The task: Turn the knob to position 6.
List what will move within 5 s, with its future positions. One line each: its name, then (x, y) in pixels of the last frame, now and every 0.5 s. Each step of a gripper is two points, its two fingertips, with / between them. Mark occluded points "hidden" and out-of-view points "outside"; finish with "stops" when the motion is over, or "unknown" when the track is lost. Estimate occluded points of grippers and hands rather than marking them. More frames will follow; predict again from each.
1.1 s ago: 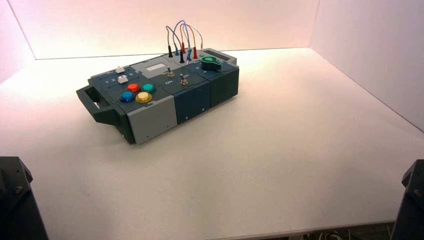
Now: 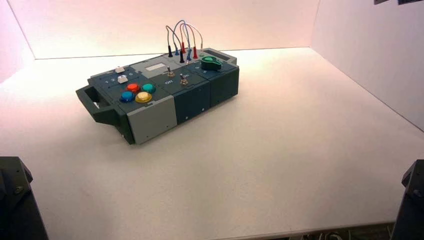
right gripper: (375, 3)/(399, 4) outside (316, 15)/(319, 16) (286, 26)/(288, 27) (256, 37)/(258, 37) (230, 47)/(232, 48) (223, 57)/(225, 57) (215, 66)/(217, 67) (207, 66)/(209, 66) (202, 64)/(204, 65) (200, 57)/(202, 58)

